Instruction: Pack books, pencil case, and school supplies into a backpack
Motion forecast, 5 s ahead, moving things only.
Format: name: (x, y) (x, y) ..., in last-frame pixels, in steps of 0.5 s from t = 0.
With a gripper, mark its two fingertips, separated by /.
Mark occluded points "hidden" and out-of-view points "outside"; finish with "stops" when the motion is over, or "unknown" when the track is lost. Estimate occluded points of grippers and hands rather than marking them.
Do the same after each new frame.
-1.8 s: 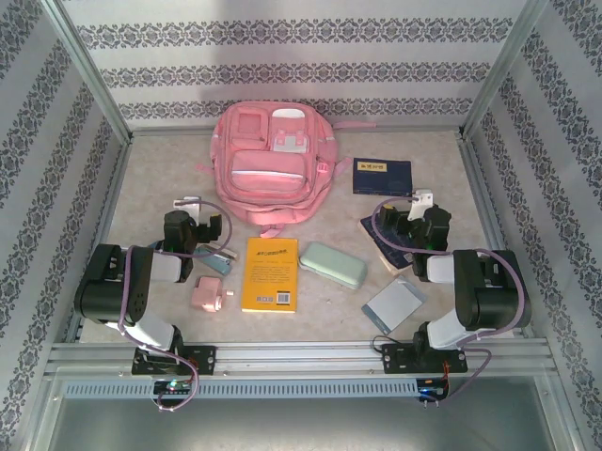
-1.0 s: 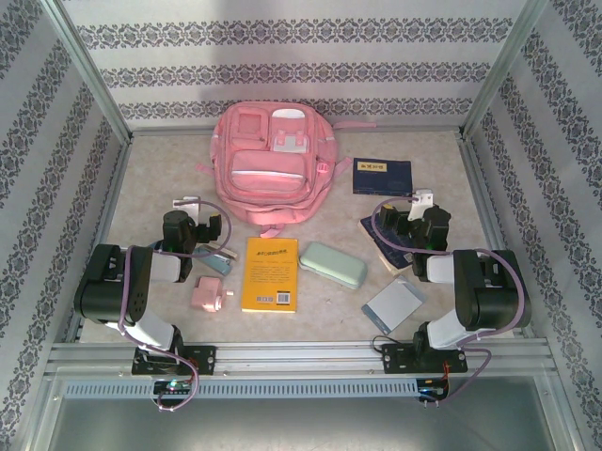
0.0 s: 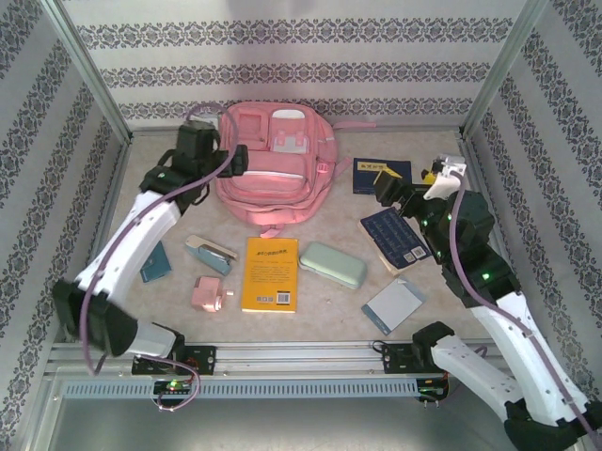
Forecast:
pink backpack: (274, 163) (275, 164) (278, 164) (281, 160) (283, 156) (292, 159) (316, 191) (319, 191) (321, 192) (322, 192) (328, 186)
mint green pencil case: (333, 264) (333, 264) (333, 264) (333, 264) (333, 264) (333, 264) (333, 266) (334, 267) (334, 267) (336, 267) (350, 263)
navy book with yellow title label: (382, 177) (382, 177) (382, 177) (382, 177) (382, 177) (382, 177) (385, 179) (389, 180) (392, 182) stops
navy book with white text and barcode: (395, 241) (395, 241) (395, 241) (395, 241) (395, 241) (395, 241) (396, 241) (397, 241) (398, 241) (399, 240) (407, 236)
robot's left gripper: (205, 152)/(242, 151) (225, 173)/(243, 168) (241, 180)/(244, 179) (246, 175)/(246, 175) (247, 140)/(248, 139) (275, 147)/(275, 146) (295, 186)/(296, 186) (305, 192)/(306, 191) (306, 193)/(307, 193) (306, 193)/(306, 192) (305, 192)/(318, 186)
robot's right gripper: (381, 170)/(417, 171) (348, 204)/(366, 211) (337, 212)/(349, 219) (331, 201)/(344, 210) (330, 195)/(342, 205) (343, 187)/(356, 197) (378, 172)/(397, 181) (334, 183)/(342, 196) (323, 191)/(329, 207) (320, 198)/(325, 208) (335, 189)/(335, 190)

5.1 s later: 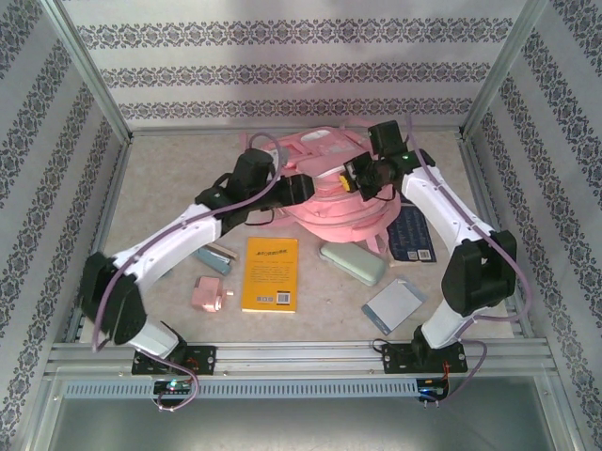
pink backpack: (329, 185) (327, 185) (321, 184) (315, 183) (313, 185) (312, 186) (310, 186) (307, 186) (305, 186) stops
robot's left gripper: (299, 190)/(316, 187) (278, 230)/(291, 237) (288, 229)/(297, 236) (283, 225)/(292, 232) (274, 222)/(284, 228) (276, 217)/(286, 223) (280, 220)/(282, 222) (278, 224)/(280, 225) (284, 229)/(285, 230) (292, 235)/(293, 236) (296, 238)/(297, 239)
robot's right gripper: (340, 181)/(341, 182) (344, 181)/(345, 182) (342, 179)/(342, 180) (337, 182)/(338, 183) (339, 185)/(339, 186) (334, 187)/(335, 188) (334, 190)/(334, 191) (334, 191)/(334, 192) stops

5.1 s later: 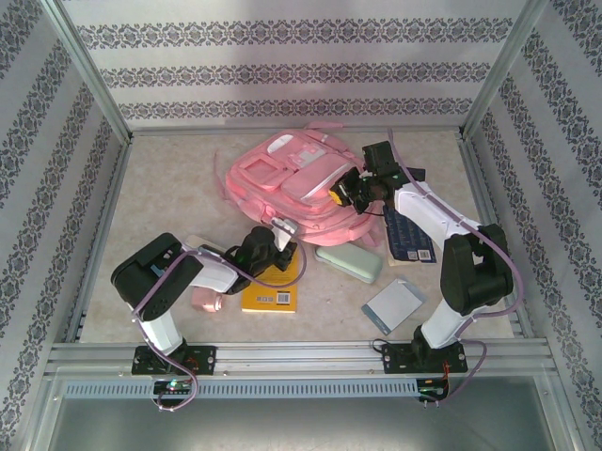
robot's left gripper: (298, 240)/(300, 241) (307, 244)/(308, 245) (319, 244)/(320, 245) (331, 247)/(333, 249) (335, 252)/(341, 261) (309, 209)/(317, 215) (326, 199)/(332, 199) (317, 190)/(324, 189) (321, 190)/(328, 189) (327, 191)/(330, 190) (328, 191)/(333, 189)

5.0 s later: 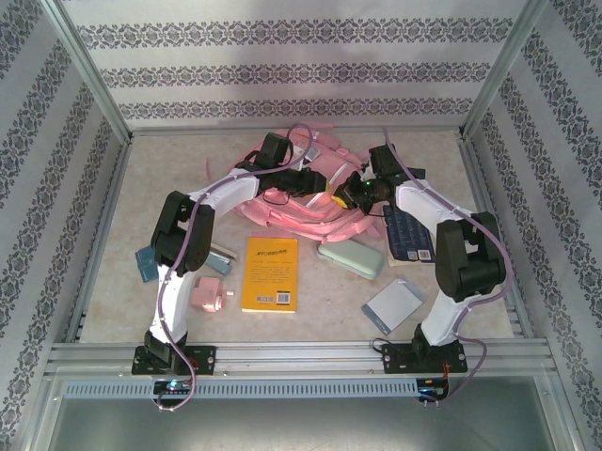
robot's left gripper: (328, 191)/(333, 189) (333, 183)/(333, 183) (333, 167)/(334, 167) (333, 168)/(333, 168) (332, 167)/(332, 167) (331, 166)/(331, 166) (328, 161)/(329, 161) (329, 173)/(338, 173) (267, 204)/(276, 193) (292, 221)/(296, 211) (293, 213)/(293, 213)
robot's right gripper: (331, 198)/(331, 198) (330, 190)/(339, 199) (339, 210)/(352, 209) (335, 233)/(347, 230) (331, 235)/(342, 231) (337, 230)/(339, 230) (343, 227)/(345, 226) (334, 233)/(335, 233) (322, 235)/(323, 235) stops

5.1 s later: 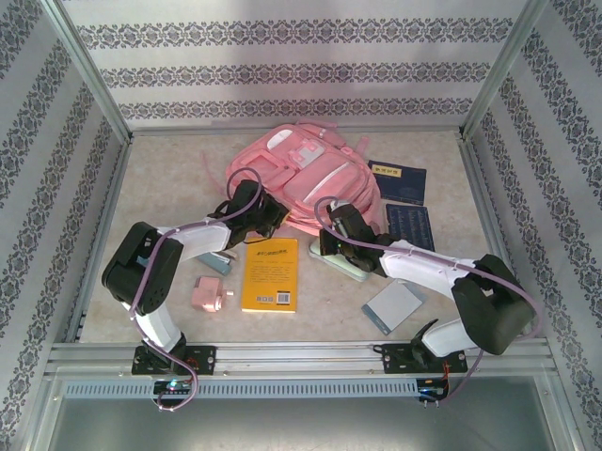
pink backpack: (305, 180) (300, 179) (297, 177) (294, 176) (287, 183) (287, 186) (287, 186) (284, 186) (278, 184) (277, 179) (290, 176)
mint green pencil case: (342, 258) (335, 257) (334, 257) (333, 256) stops
robot's left gripper: (291, 212)/(291, 212) (283, 210)/(283, 210) (283, 203)/(283, 203) (255, 186)/(261, 173) (259, 227)/(267, 209) (274, 235)/(280, 223) (278, 227)/(278, 227) (270, 222)/(270, 222) (261, 217)/(261, 216) (255, 208)/(256, 208) (269, 188)/(270, 188)
robot's right gripper: (321, 236)/(322, 235) (333, 231)/(334, 231) (348, 220)/(349, 220) (321, 217)/(322, 217) (295, 232)/(296, 232) (291, 237)/(292, 237) (292, 237)/(294, 237) (304, 233)/(305, 233) (318, 224)/(319, 224) (319, 213)/(320, 213) (331, 201)/(332, 201)

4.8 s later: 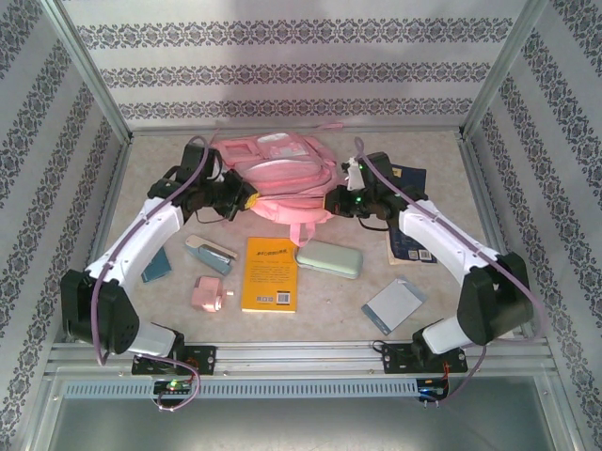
pink backpack: (279, 176) (307, 177) (309, 184) (309, 183) (309, 183) (306, 179) (304, 178) (303, 174) (299, 170) (297, 179) (302, 181)
navy book with yellow title label: (395, 183) (396, 183) (410, 191) stops
robot's left gripper: (260, 196)/(260, 195) (270, 181)/(279, 173) (266, 213)/(279, 203) (280, 228)/(294, 214) (289, 221)/(290, 221) (280, 209)/(280, 209) (274, 202)/(274, 201) (274, 201)/(275, 201) (274, 199)/(275, 198) (292, 216)/(295, 213) (305, 195)/(316, 189)
robot's right gripper: (324, 204)/(325, 204) (323, 214)/(324, 214) (303, 228)/(304, 228) (294, 229)/(295, 229) (298, 232)/(300, 233) (310, 224)/(312, 224) (331, 217)/(332, 218) (346, 208)/(347, 208) (346, 193)/(352, 197) (352, 176)/(363, 182) (361, 189)/(371, 193)

